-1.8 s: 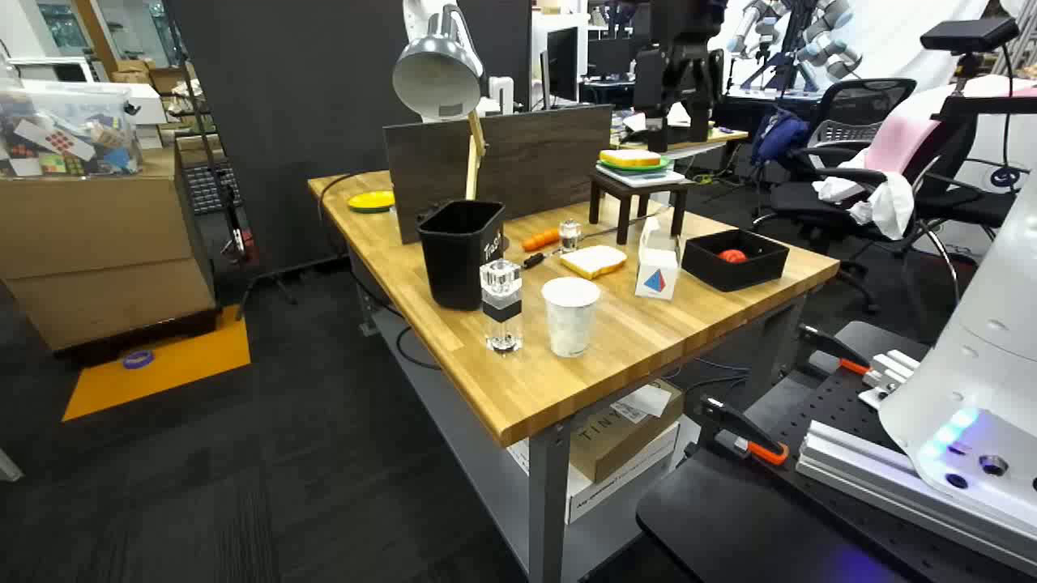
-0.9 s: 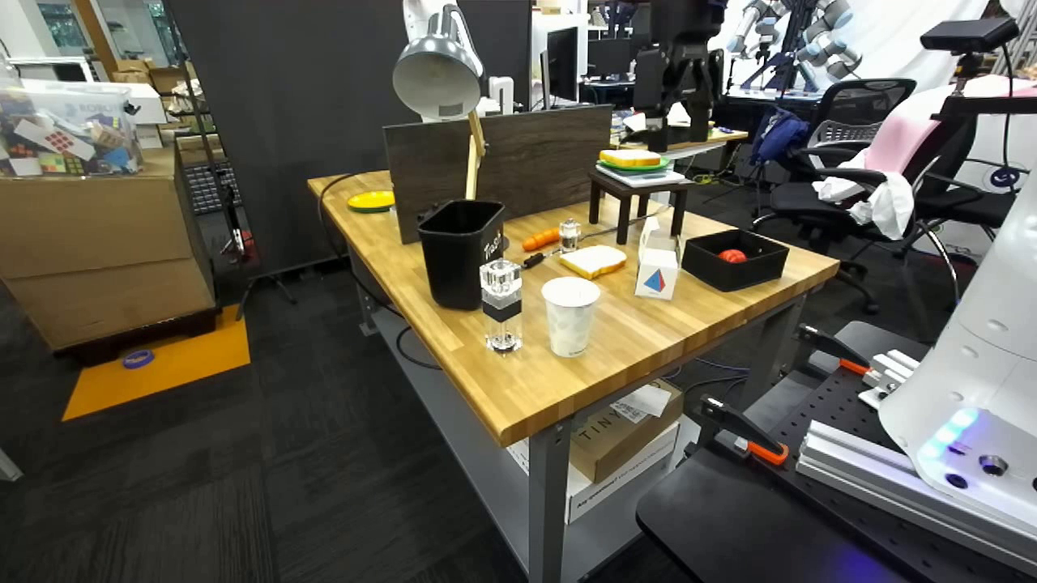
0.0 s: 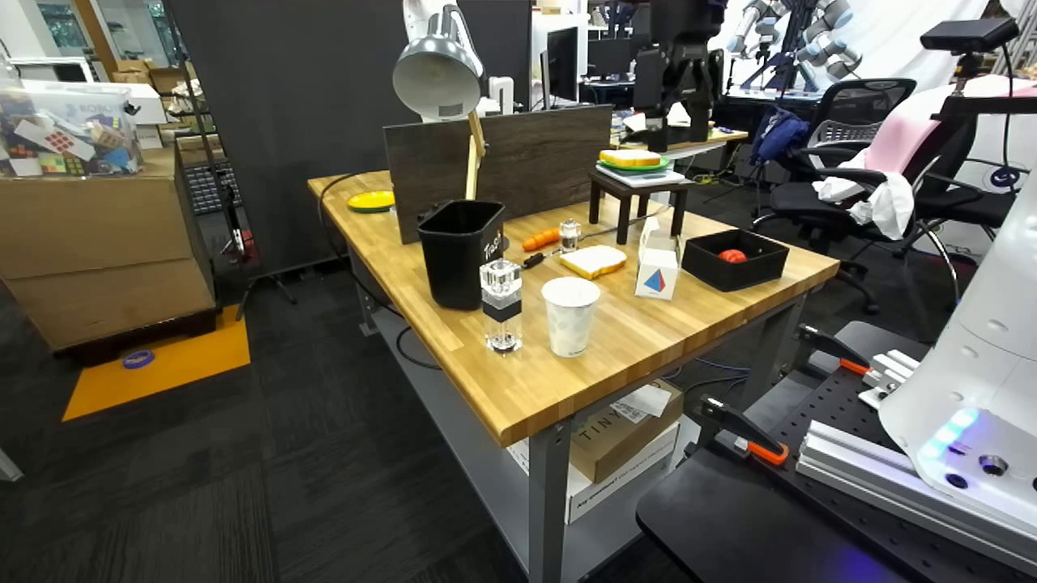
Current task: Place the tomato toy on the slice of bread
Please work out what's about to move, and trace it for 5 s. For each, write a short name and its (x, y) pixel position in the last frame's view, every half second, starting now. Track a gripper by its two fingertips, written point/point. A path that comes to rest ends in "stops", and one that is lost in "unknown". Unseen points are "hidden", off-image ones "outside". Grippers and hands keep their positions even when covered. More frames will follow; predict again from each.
gripper: (695, 143)/(658, 154) (690, 139)/(654, 152) (679, 141)/(642, 156) (690, 145)/(653, 160) (747, 144)/(711, 163) (748, 143)/(712, 163) (763, 139)/(723, 156) (772, 147)/(731, 163) (772, 146)/(730, 163) (778, 165)/(735, 179) (767, 198)/(727, 212)

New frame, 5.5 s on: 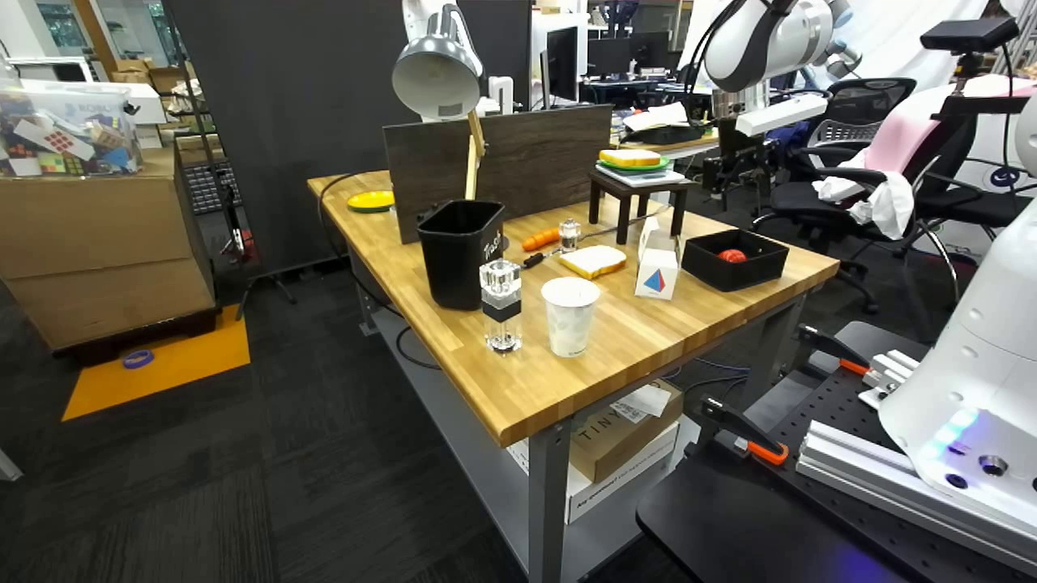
gripper: (766, 196)/(726, 210) (765, 200)/(725, 213) (762, 224)/(720, 234) (760, 231)/(719, 242) (761, 233)/(720, 244) (766, 243)/(725, 253) (764, 255)/(724, 266) (762, 255)/(725, 266) (750, 263)/(728, 269) (751, 262)/(729, 269) (757, 252)/(736, 261)

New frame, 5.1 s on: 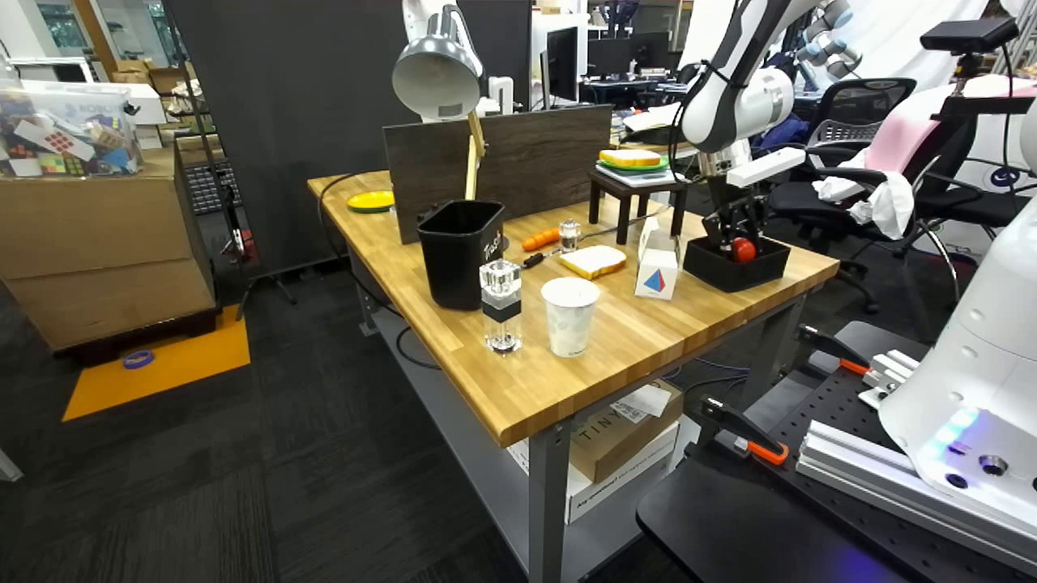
red toy tomato: (741, 251) (736, 225) (713, 199) (680, 196) (647, 192) (633, 191) (626, 191) (607, 211) (595, 233) (591, 241) (590, 242)
gripper: (757, 250)/(736, 259) (753, 222)/(733, 234) (729, 197)/(709, 210) (671, 177)/(654, 191) (644, 186)/(629, 202) (644, 186)/(629, 202) (638, 185)/(623, 201) (620, 208)/(604, 221) (608, 231)/(591, 240) (607, 245)/(590, 255) (617, 239)/(592, 253)

